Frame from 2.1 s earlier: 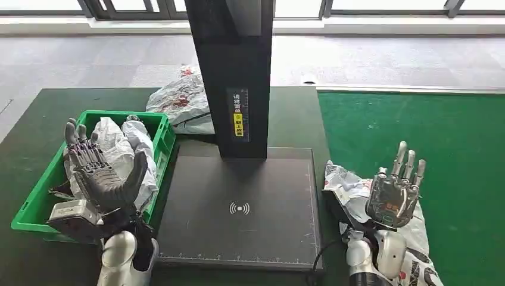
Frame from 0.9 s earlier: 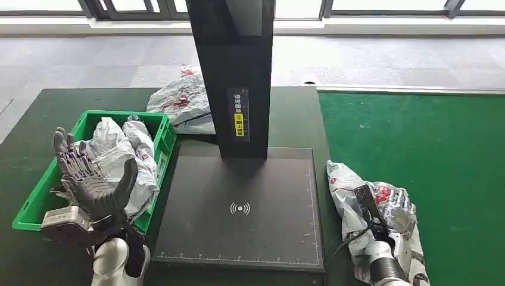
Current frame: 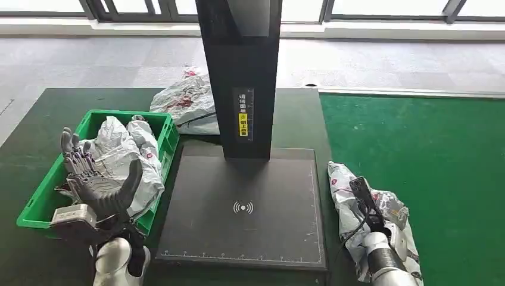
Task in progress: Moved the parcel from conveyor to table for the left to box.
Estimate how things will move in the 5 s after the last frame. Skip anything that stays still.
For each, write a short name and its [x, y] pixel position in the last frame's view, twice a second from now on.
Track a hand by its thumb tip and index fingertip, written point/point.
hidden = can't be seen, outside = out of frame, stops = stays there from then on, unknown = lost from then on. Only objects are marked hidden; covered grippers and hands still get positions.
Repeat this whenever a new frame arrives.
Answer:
grey plastic parcel with red and black print: [376, 225] [373, 224] [368, 222] [346, 192] [304, 181] [256, 181] [248, 181] [244, 180] [243, 181] [243, 181] [248, 184]
left robot hand: [136, 161]/[66, 130] [139, 160]/[70, 129] [141, 157]/[74, 126] [147, 152]/[82, 120] [152, 149]/[88, 117] [155, 149]/[93, 114] [153, 150]/[91, 116] [154, 153]/[92, 119] [168, 156]/[107, 117] [214, 178]/[189, 129] [248, 194]/[247, 148]
right robot hand: [360, 204]/[383, 196] [357, 200]/[379, 193] [352, 191]/[372, 186] [320, 163]/[344, 155] [280, 159]/[309, 146] [235, 164]/[266, 142] [232, 162]/[255, 133] [250, 168]/[270, 129] [276, 158]/[300, 125] [363, 141]/[420, 116] [431, 139]/[498, 131]

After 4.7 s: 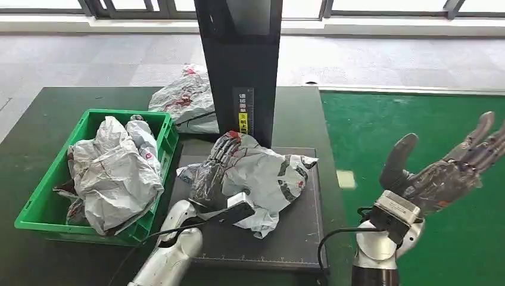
grey plastic parcel with red and black print: [243, 181] [251, 186] [253, 186] [257, 191] [235, 171] [196, 158] [156, 161] [116, 164] [110, 164] [112, 167] [113, 172]
left robot hand: [239, 192]/[237, 137] [254, 195]/[254, 155] [257, 196]/[259, 160] [259, 200]/[264, 174] [232, 181]/[228, 153] [192, 167]/[179, 137] [157, 165]/[140, 142] [121, 164]/[101, 147] [126, 156]/[99, 132] [136, 164]/[106, 126] [126, 173]/[74, 137]
right robot hand: [413, 136]/[491, 114] [442, 142]/[503, 143] [452, 144]/[504, 149] [446, 139]/[504, 148] [443, 137]/[504, 144] [441, 140]/[504, 139] [437, 142]/[502, 134] [433, 144]/[500, 129] [432, 145]/[497, 129] [432, 149]/[497, 132] [433, 151]/[498, 134]

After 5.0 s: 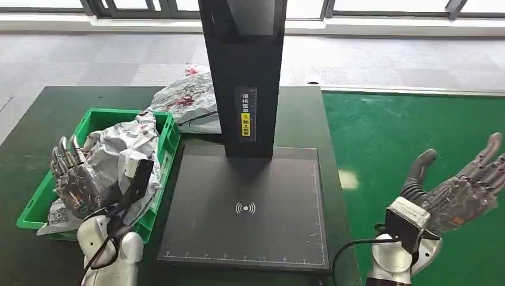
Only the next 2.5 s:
grey plastic parcel with red and black print: [113, 172] [115, 179] [115, 181] [118, 187] stops
left robot hand: [126, 173]/[74, 137] [107, 180]/[45, 136] [129, 175]/[69, 130] [141, 186]/[98, 139] [134, 177]/[86, 132] [127, 164]/[73, 128]
right robot hand: [433, 151]/[498, 134] [440, 160]/[503, 145] [437, 165]/[499, 150] stops

